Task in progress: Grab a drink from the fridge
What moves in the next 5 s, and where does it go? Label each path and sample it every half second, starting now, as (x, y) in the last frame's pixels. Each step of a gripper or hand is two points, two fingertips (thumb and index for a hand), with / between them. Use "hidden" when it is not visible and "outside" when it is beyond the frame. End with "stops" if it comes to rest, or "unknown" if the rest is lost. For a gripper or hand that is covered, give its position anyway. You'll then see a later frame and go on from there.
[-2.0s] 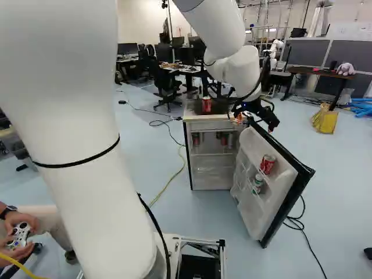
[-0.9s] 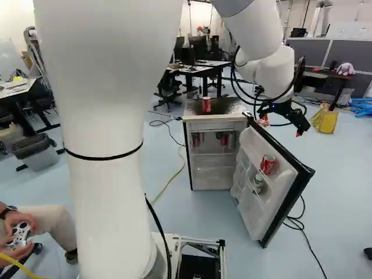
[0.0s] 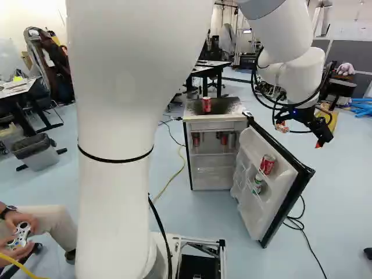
robot's right gripper: (286, 131)/(319, 147) (285, 133)/(318, 150) (285, 138)/(315, 155) (286, 138)/(316, 154) (285, 137)/(312, 155) (286, 137)/(311, 157) (288, 138)/(311, 159) (293, 138)/(317, 160) (292, 142)/(315, 164) (291, 143)/(313, 165) (286, 144)/(308, 166)

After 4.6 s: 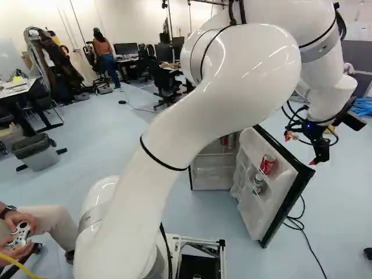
black mini fridge door: (269, 182) (269, 182) (269, 182) (262, 182) (255, 181) (248, 181) (239, 181) (233, 179) (228, 177) (226, 173) (223, 171)
robot's right gripper: (290, 143)/(312, 165) (285, 144)/(308, 167) (281, 145)/(302, 168) (276, 146)/(297, 169) (269, 147)/(290, 169) (263, 147)/(283, 170) (255, 147)/(275, 170) (248, 147)/(267, 169) (239, 146)/(258, 167) (231, 144)/(250, 163) (223, 142)/(242, 160)

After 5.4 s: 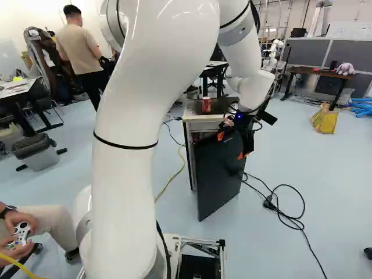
human hand on the right: (12, 232)/(34, 231) (12, 232)/(33, 231) (16, 228)/(33, 230) stops
robot's right gripper: (222, 142)/(241, 160) (224, 147)/(244, 165) (226, 156)/(252, 171) (230, 163)/(262, 171) (240, 168)/(272, 168) (249, 166)/(279, 159) (249, 160)/(275, 148) (243, 157)/(267, 144) (238, 156)/(261, 143) (234, 154)/(256, 140) (230, 151)/(250, 137)

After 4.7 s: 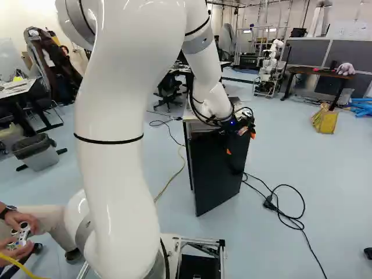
robot's right gripper: (232, 153)/(254, 139) (228, 150)/(248, 136) (225, 147)/(244, 133) (223, 145)/(241, 131) (221, 143)/(238, 129) (218, 141)/(236, 127) (216, 140)/(233, 126) (214, 140)/(232, 127) stops

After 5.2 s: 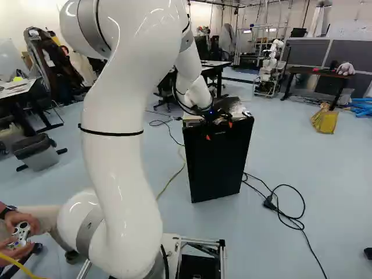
robot's right gripper: (212, 139)/(231, 127) (210, 140)/(231, 130) (206, 140)/(228, 132) (204, 140)/(226, 134) (204, 139)/(226, 133) (204, 136)/(225, 130) (203, 134)/(224, 128) (203, 132)/(224, 126) (203, 131)/(223, 125) (202, 132)/(223, 126) (198, 136)/(220, 131)

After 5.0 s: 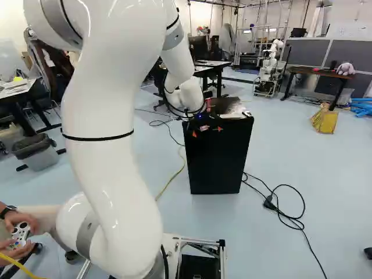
human hand on the right: (11, 231)/(33, 231) (10, 231)/(33, 231) (10, 231)/(33, 231) (17, 230)/(34, 231) (18, 230)/(35, 231) (19, 230)/(35, 231) (19, 229)/(35, 231) (18, 230)/(34, 231) stops
robot's right gripper: (198, 136)/(220, 131) (192, 138)/(215, 137) (188, 132)/(211, 131) (186, 123)/(209, 121) (187, 108)/(210, 105) (193, 96)/(215, 94) (195, 95)/(217, 93) (198, 95)/(219, 96) (200, 100)/(220, 102) (200, 100)/(220, 101) (203, 100)/(217, 101)

